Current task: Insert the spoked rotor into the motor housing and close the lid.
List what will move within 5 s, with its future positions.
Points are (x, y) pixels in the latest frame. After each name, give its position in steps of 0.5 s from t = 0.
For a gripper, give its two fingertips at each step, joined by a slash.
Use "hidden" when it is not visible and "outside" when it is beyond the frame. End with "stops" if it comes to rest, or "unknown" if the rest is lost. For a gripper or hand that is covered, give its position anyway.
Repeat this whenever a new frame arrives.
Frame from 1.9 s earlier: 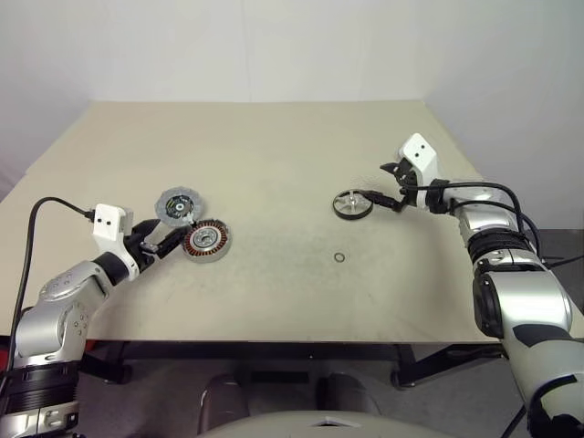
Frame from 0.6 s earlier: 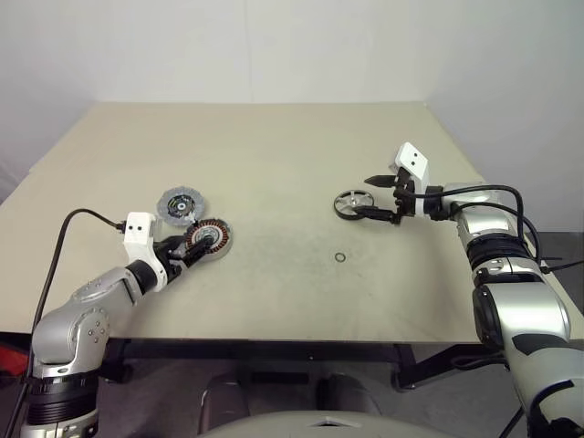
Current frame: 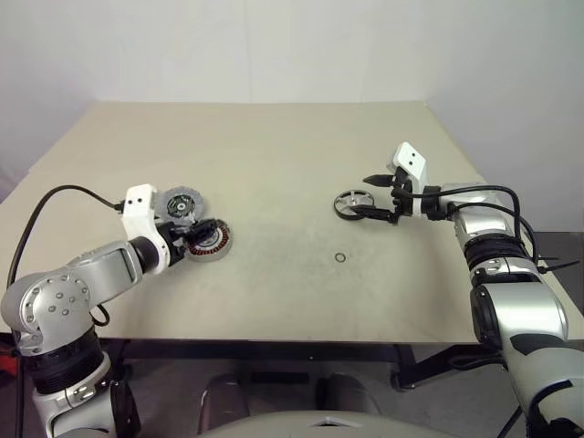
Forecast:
gray motor lid with circuit board: (181, 207) (180, 207) (183, 206) (190, 203) stops
small metal washer: (339, 257) (339, 257) (342, 257) (349, 262) stops
spoked rotor: (353, 204) (353, 204) (355, 205) (365, 208) stops
left gripper: (199, 225)/(218, 223) (182, 205)/(198, 207) (185, 209)/(203, 209) (159, 174)/(178, 208) (187, 172)/(186, 217) (205, 197)/(188, 239) (220, 215)/(192, 255) (221, 222)/(190, 263) (223, 226)/(191, 267) (226, 222)/(199, 258) (228, 219)/(203, 254)
right gripper: (361, 180)/(349, 208) (345, 173)/(335, 204) (339, 174)/(328, 206) (333, 172)/(322, 203) (330, 170)/(318, 202) (328, 167)/(317, 199) (327, 164)/(315, 196) (327, 161)/(314, 193) (327, 158)/(314, 191) (327, 155)/(313, 187) (327, 152)/(313, 184)

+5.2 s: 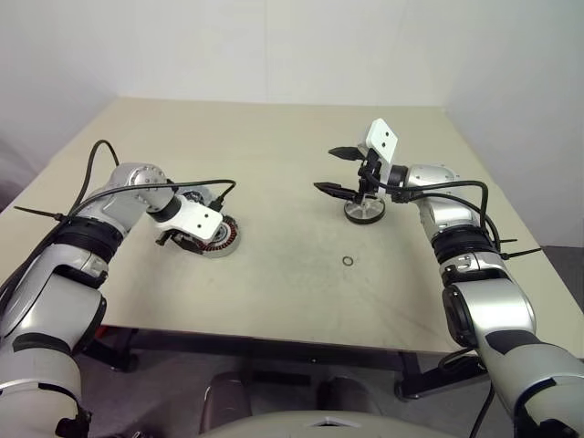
motor housing with copper coils: (217, 235) (239, 224) (262, 216) (276, 214) (276, 214) (281, 221) (287, 225) (285, 226) stops
gray motor lid with circuit board: (193, 201) (218, 195) (249, 191) (266, 191) (266, 191) (271, 189) (275, 187) (273, 187) (267, 188) stops
left gripper: (228, 219)/(203, 254) (249, 208)/(227, 242) (271, 198)/(250, 233) (284, 196)/(263, 231) (284, 196)/(263, 232) (281, 188)/(262, 226) (269, 185)/(262, 218) (240, 197)/(253, 220) (217, 226)/(236, 239) (207, 220)/(227, 233) (200, 217)/(220, 229)
right gripper: (328, 151)/(313, 183) (327, 152)/(313, 184) (328, 152)/(313, 185) (329, 152)/(314, 185) (329, 151)/(314, 184) (329, 151)/(313, 184) (329, 157)/(314, 189) (336, 185)/(322, 216) (354, 221)/(340, 250) (352, 237)/(339, 268) (353, 242)/(339, 272)

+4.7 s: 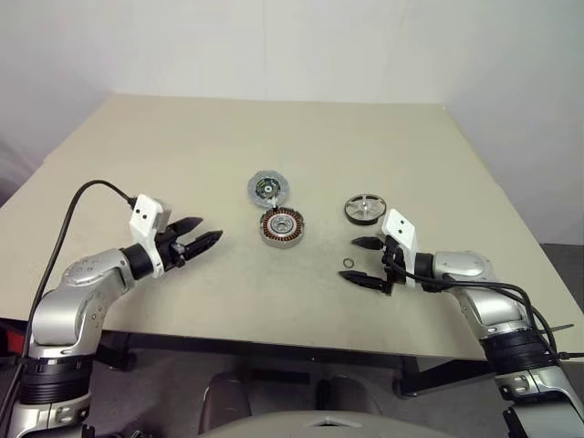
small metal washer: (349, 263) (349, 263) (349, 261) (331, 241) (312, 222) (289, 207) (273, 216) (278, 222) stops
left gripper: (203, 219)/(224, 231) (198, 215)/(218, 228) (190, 209)/(211, 221) (189, 206)/(210, 218) (189, 203)/(209, 215) (188, 201)/(209, 214) (187, 201)/(209, 214) (184, 200)/(206, 211) stops
right gripper: (350, 242)/(338, 272) (354, 243)/(340, 272) (354, 245)/(345, 265) (334, 229)/(327, 245) (314, 213)/(308, 226) (289, 201)/(286, 211) (272, 209)/(269, 218) (277, 216)/(275, 224) stops

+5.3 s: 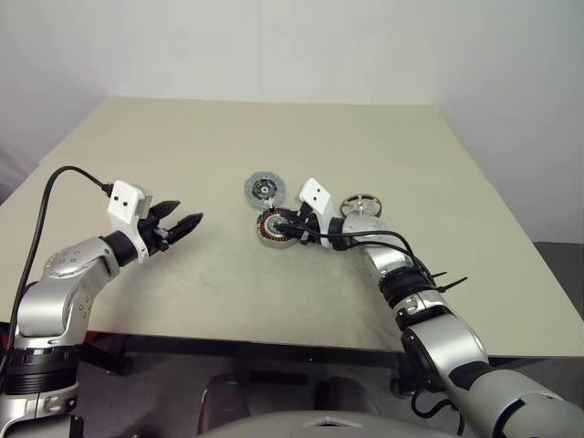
right gripper: (278, 212)/(274, 226) (271, 212)/(268, 219) (276, 219)/(275, 222) (277, 214)/(276, 218) (275, 209)/(274, 213) (295, 198)/(294, 201) (315, 187)/(314, 190) (291, 194)/(290, 197) (273, 199)/(272, 202) (261, 207)/(260, 210) (281, 192)/(279, 195)

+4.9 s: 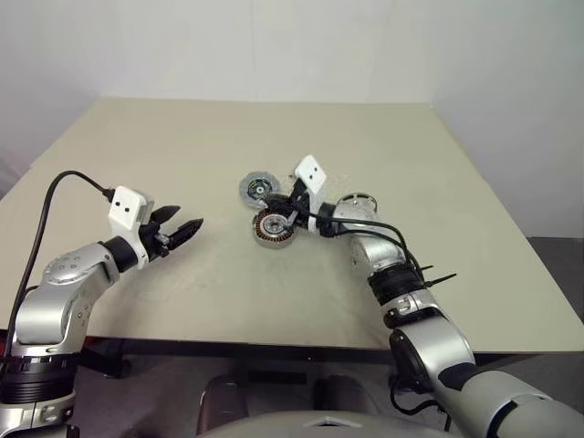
spoked rotor: (357, 207) (360, 208) (363, 209) (365, 211) (351, 207) (330, 198) (280, 210) (280, 218) stops
left gripper: (181, 207)/(203, 219) (187, 210)/(209, 223) (193, 211)/(214, 224) stops
right gripper: (263, 197)/(262, 200) (351, 173)/(349, 176) (376, 188)/(374, 191) (375, 207)/(377, 212) (358, 206)/(362, 212) (338, 197)/(342, 205) (288, 207)/(293, 214) (287, 214)/(292, 221) (282, 205)/(287, 213) (279, 207)/(283, 213) (276, 208)/(279, 213)

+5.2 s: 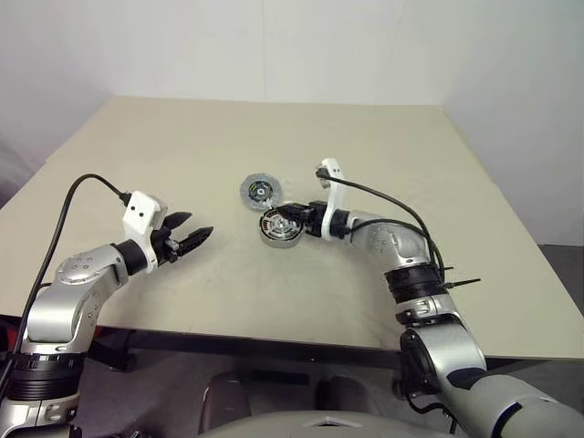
gray motor lid with circuit board: (261, 192) (261, 192) (259, 192) (256, 193) (256, 193) (254, 192) (256, 188) (280, 190) (313, 205) (327, 218) (328, 219)
left gripper: (193, 214)/(214, 227) (192, 212)/(213, 225) (194, 211)/(215, 224) (195, 212)/(217, 225) (191, 214)/(214, 226) (190, 215)/(213, 226) (191, 214)/(213, 225) (192, 220)/(215, 230) (193, 230)/(216, 240) (187, 242)/(212, 253) (182, 246)/(208, 257)
right gripper: (275, 209)/(277, 213) (278, 200)/(279, 203) (287, 207)/(293, 224) (290, 221)/(304, 254) (282, 218)/(299, 253) (277, 213)/(296, 245) (277, 210)/(290, 243) (284, 210)/(283, 239) (287, 213)/(283, 240) (269, 210)/(294, 231) (271, 206)/(296, 228)

